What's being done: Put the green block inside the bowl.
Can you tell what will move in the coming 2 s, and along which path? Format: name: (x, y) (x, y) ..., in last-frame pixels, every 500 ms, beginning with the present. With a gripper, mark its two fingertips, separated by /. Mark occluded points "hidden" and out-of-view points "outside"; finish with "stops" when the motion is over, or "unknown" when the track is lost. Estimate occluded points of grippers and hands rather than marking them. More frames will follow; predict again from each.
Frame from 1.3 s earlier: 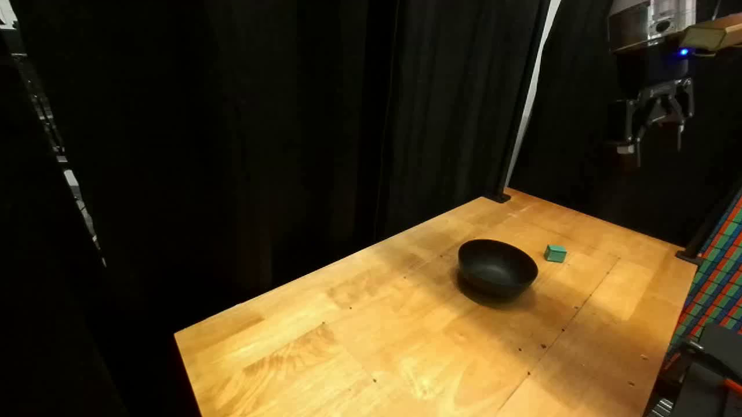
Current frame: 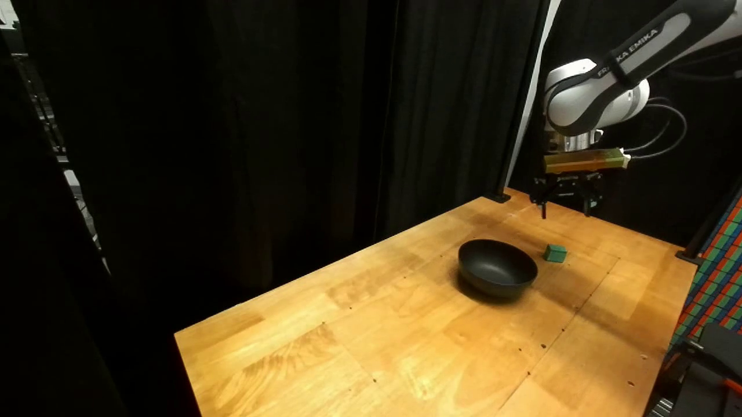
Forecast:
robot gripper: (544, 219)/(587, 217) (539, 239)/(581, 241) (540, 251)/(572, 254) (546, 250)/(571, 252) (550, 246)/(573, 247)

